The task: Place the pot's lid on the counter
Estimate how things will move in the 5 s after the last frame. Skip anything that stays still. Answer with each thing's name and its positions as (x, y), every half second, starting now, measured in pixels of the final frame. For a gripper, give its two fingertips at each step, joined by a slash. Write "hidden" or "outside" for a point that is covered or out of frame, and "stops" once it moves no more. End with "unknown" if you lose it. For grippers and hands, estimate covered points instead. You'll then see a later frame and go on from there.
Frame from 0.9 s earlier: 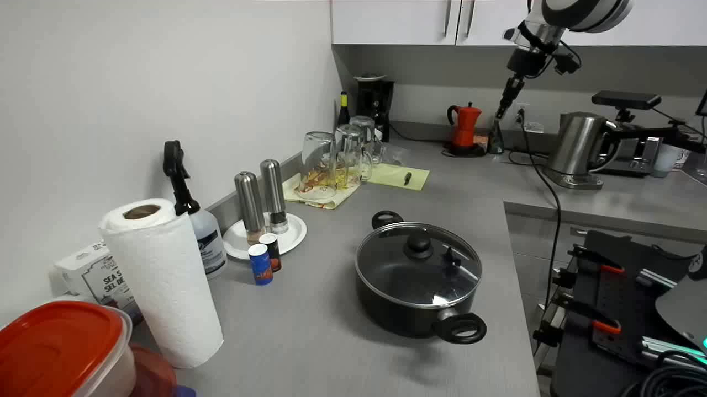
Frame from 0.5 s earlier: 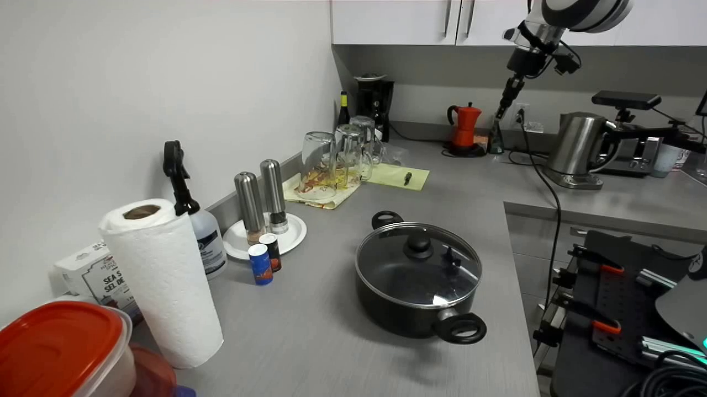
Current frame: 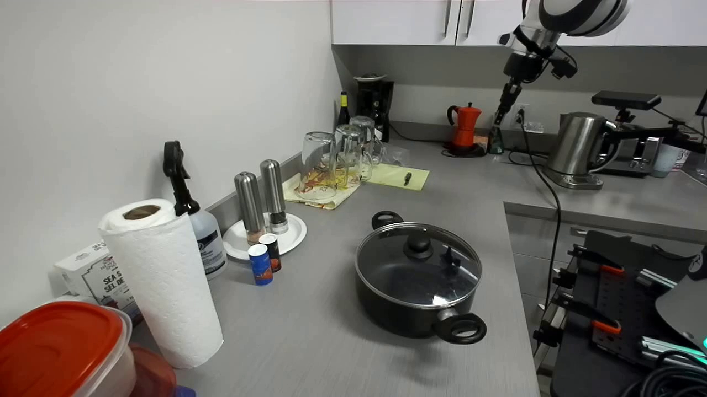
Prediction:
glass pot lid with black knob: (419, 264) (419, 264) (419, 264) (419, 264) (419, 264) (419, 264) (417, 264) (416, 253) (422, 220) (448, 179) (464, 191)
gripper: (499, 117)/(496, 125) (484, 141)/(488, 152) (465, 164)/(477, 181) (449, 196)/(467, 218) (427, 219)/(447, 243) (412, 231)/(431, 255) (408, 238)/(419, 252) (408, 236)/(417, 249) (413, 195)/(421, 208) (443, 160)/(445, 169) (466, 171)/(464, 177)

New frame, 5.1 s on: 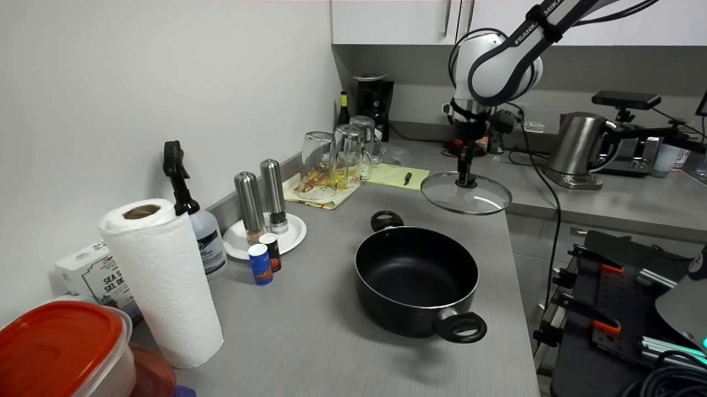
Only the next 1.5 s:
glass pot lid with black knob: (466, 193) (457, 223) (452, 230) (452, 230)
gripper: (465, 176)/(463, 182) (456, 210)/(453, 217) (452, 214)/(448, 222) (453, 200)/(446, 213)

